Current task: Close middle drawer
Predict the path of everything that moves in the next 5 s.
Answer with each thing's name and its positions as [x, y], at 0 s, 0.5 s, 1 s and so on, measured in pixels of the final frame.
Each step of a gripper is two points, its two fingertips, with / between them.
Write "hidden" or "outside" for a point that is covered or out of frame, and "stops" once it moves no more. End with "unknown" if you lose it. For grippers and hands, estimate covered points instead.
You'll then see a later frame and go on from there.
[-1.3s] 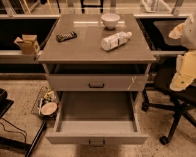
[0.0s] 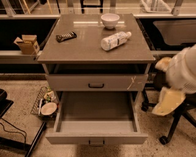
gray drawer with black handle: [97, 117] [97, 117] [97, 117] [97, 117] [97, 117] [97, 117] [97, 117] [97, 115] [97, 113] [97, 109] [97, 103]
robot gripper with yellow fingers: [156, 67]/[153, 113] [146, 111]/[145, 130] [139, 137]/[139, 144] [135, 149]/[135, 153] [131, 153]/[132, 155] [127, 156]/[128, 156] [121, 154]/[121, 156] [116, 151]/[116, 154] [111, 148]/[111, 151] [110, 141]/[110, 143] [109, 134]/[109, 136]

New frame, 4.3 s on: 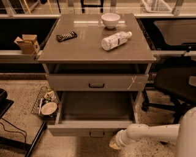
gray drawer with black handle: [97, 111] [97, 105] [97, 100] [97, 97] [97, 95] [97, 93] [97, 93] [97, 92] [97, 92] stops
robot gripper with yellow fingers: [110, 143]/[110, 146] [109, 136]/[109, 139] [108, 130]/[108, 132] [108, 121]/[108, 123] [107, 116]/[107, 118] [108, 114]/[107, 118] [109, 111]/[107, 122] [110, 108]/[106, 126] [111, 106]/[106, 127] [110, 109]/[107, 125] [108, 120]/[107, 122]

